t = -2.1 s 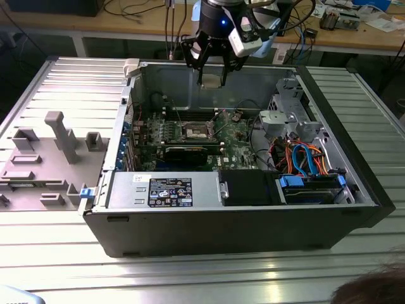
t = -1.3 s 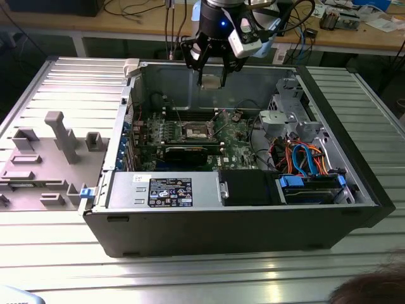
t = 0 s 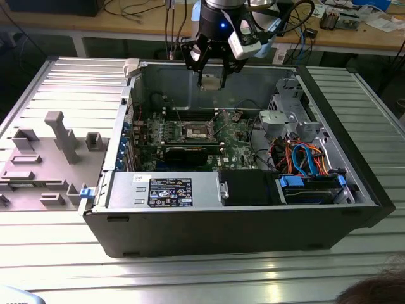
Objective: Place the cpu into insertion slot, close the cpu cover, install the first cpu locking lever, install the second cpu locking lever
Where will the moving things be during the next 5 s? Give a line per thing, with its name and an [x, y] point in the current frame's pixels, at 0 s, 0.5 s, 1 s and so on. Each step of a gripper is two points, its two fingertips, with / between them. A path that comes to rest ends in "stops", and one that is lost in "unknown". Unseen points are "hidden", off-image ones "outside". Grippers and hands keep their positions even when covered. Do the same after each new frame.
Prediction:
square silver CPU chip: [211, 84] [211, 85] [211, 86] [211, 87] [210, 89] [210, 90] [209, 91] [209, 91] [209, 91] [207, 91] [204, 92]
gripper: [220, 87]/[201, 86] [220, 88]/[201, 87] [220, 89]/[201, 88] [220, 89]/[201, 88] [219, 91]/[200, 90] [219, 92]/[200, 91] [219, 94]/[200, 93] [219, 94]/[200, 93] [218, 94]/[199, 93] [215, 94]/[196, 93] [214, 95]/[194, 94]

